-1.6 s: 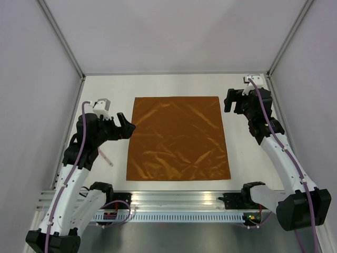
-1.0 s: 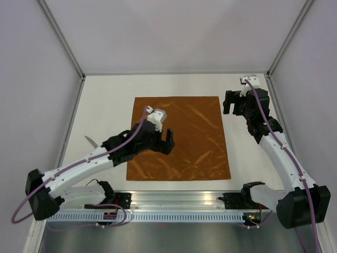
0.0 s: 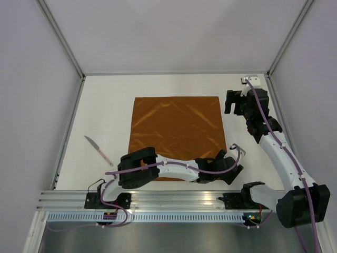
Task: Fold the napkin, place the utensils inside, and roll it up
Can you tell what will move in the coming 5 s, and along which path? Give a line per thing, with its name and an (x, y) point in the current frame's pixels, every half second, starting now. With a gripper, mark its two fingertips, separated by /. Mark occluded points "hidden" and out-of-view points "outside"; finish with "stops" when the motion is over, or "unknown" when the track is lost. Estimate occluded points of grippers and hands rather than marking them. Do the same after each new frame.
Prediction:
brown cloth napkin: (178, 139) (180, 140) (181, 141) (182, 142) (182, 142) (182, 142) (183, 142) (182, 142) (178, 139) (172, 135) (169, 133)
robot's left gripper: (224, 165)/(234, 175) (229, 171)/(235, 176) (231, 173)/(231, 173) (230, 175)/(233, 179) (232, 179)/(237, 185) (235, 180)/(236, 181) (235, 180)/(235, 180) (234, 170)/(234, 170) (198, 139)/(198, 139) (172, 121)/(172, 121) (156, 106)/(156, 106)

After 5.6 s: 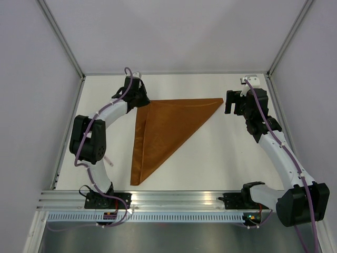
knife with pale handle: (98, 150) (98, 150) (98, 150) (98, 150) (98, 150) (98, 150) (98, 150) (98, 150) (98, 150) (98, 149) (100, 140)
robot's left gripper: (150, 102)/(150, 102) (145, 99)/(145, 99) (143, 97)/(143, 97) (142, 96)/(142, 96) (141, 97)/(141, 97) (140, 98)/(140, 98) (132, 100)/(142, 96) (110, 124)/(120, 117) (101, 157)/(109, 147) (102, 156)/(104, 153) (104, 148)/(104, 148)

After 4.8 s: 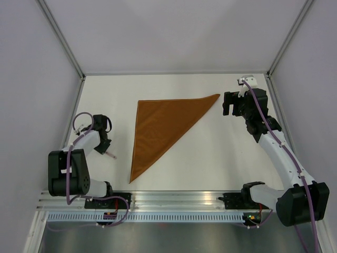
knife with pale handle: (98, 148) (102, 127) (137, 114) (170, 122) (180, 128) (180, 131) stops
robot's left gripper: (104, 151)/(104, 151) (106, 133)/(106, 133) (135, 121)/(135, 121) (166, 127)/(166, 127) (175, 133)/(175, 133) (176, 135)/(176, 135) (176, 136)/(176, 136) (176, 136)/(177, 136) (175, 135)/(178, 138) (174, 119)/(181, 123) (123, 95)/(134, 97)
robot's right gripper: (224, 104)/(242, 101) (224, 104)/(242, 102) (223, 105)/(242, 102) (223, 105)/(241, 103) (223, 106)/(241, 103) (223, 106)/(241, 103) (223, 106)/(241, 103) (223, 106)/(241, 103) (223, 106)/(241, 103) (221, 107)/(238, 104) (176, 136)/(185, 126)

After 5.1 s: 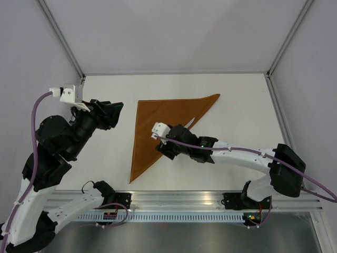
brown cloth napkin: (164, 129) (164, 129) (164, 129) (164, 129) (164, 129) (164, 129) (165, 126) (167, 122) (169, 119) stops
robot's left gripper: (112, 101)/(123, 102) (102, 112)/(113, 112) (101, 115)/(112, 115) (103, 115)/(114, 115) (106, 115)/(117, 115) (107, 116)/(118, 115) (110, 115)/(121, 115) (126, 113)/(136, 113) (139, 112)/(149, 113) (145, 113)/(155, 114) (148, 116)/(158, 118)
robot's right gripper: (163, 149)/(170, 136) (141, 179)/(141, 167) (133, 183)/(133, 171) (132, 182)/(132, 172) (132, 177)/(132, 175) (133, 175)/(133, 175) (136, 154)/(136, 154) (164, 124)/(164, 124) (178, 116)/(178, 116) (186, 115)/(186, 115) (189, 119)/(189, 119)

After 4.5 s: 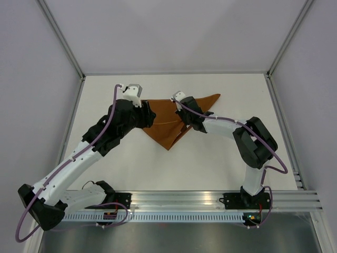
robot's left gripper: (145, 113)/(155, 114) (148, 116)/(158, 118) (151, 117)/(160, 118) (151, 118)/(161, 119) (152, 119)/(162, 121) (153, 120)/(162, 121) (151, 120)/(160, 121) (144, 119)/(153, 119) (143, 121)/(152, 121) stops
robot's right gripper: (186, 115)/(186, 115) (189, 119)/(189, 119) (193, 113)/(200, 110) (212, 97)/(220, 98) (212, 95)/(216, 97) (216, 96)/(216, 96) (197, 95)/(197, 95) (175, 119)/(175, 119) (170, 127)/(170, 127) (163, 139)/(165, 136) (162, 137)/(167, 131)

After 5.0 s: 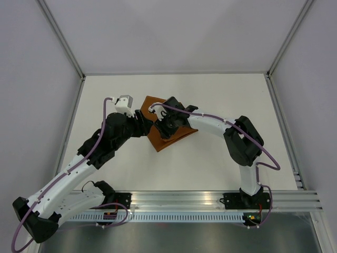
robot's left gripper: (143, 121)/(152, 121) (143, 121)/(152, 121) (143, 121)/(152, 122) (143, 121)/(152, 122) (143, 122)/(152, 122) (144, 122)/(154, 122) (143, 117)/(153, 116) (121, 96)/(131, 92) (118, 97)/(119, 97) (125, 118)/(125, 118) (130, 116)/(130, 116)
robot's right gripper: (162, 137)/(167, 131) (161, 140)/(165, 133) (163, 140)/(165, 136) (163, 139)/(163, 139) (160, 144)/(160, 143) (156, 145)/(156, 145) (150, 146)/(152, 143) (147, 147)/(153, 139) (164, 128)/(171, 121) (189, 126)/(196, 120) (192, 128)/(198, 123)

